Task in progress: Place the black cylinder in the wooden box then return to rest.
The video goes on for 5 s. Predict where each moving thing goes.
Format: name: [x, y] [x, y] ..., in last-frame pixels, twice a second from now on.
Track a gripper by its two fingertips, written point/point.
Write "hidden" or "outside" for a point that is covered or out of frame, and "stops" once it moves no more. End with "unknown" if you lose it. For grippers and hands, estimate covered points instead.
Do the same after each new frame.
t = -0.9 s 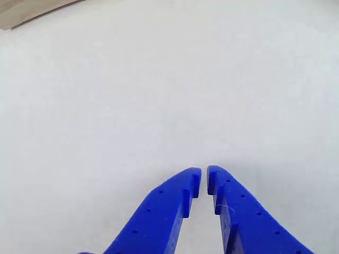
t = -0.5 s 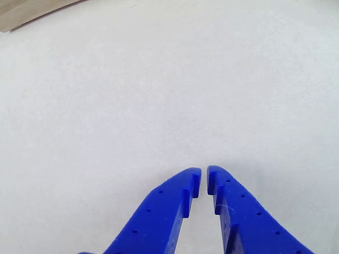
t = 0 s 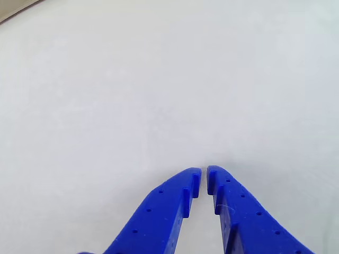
black cylinder: hidden [231, 5] [137, 50] [142, 103] [139, 135] [147, 146] [156, 162] [155, 178] [158, 183] [161, 184] [161, 184]
blue gripper: [198, 169]/[210, 167] [139, 164]/[210, 167] [102, 164]/[210, 167] [97, 164]/[210, 167] [95, 164]/[210, 167] [95, 164]/[210, 167] [95, 164]/[210, 167] [95, 164]/[210, 167] [103, 164]/[211, 167] [111, 164]/[212, 167] [111, 164]/[212, 167]

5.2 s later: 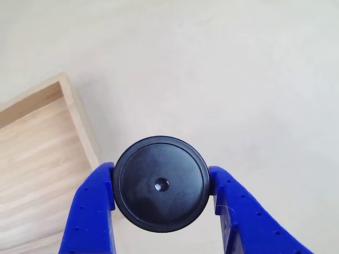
black cylinder: [161, 184] [161, 184] [161, 184] [161, 184] [161, 184] [158, 179] [158, 156] [161, 124] [165, 93] [173, 19] hidden
blue gripper: [111, 164]/[212, 167] [111, 164]/[212, 167] [111, 164]/[212, 167] [111, 164]/[212, 167] [111, 164]/[212, 167] [93, 164]/[211, 167] [104, 165]/[211, 167] [142, 166]/[210, 167] [179, 167]/[210, 167] [198, 169]/[210, 167] [198, 169]/[210, 167]

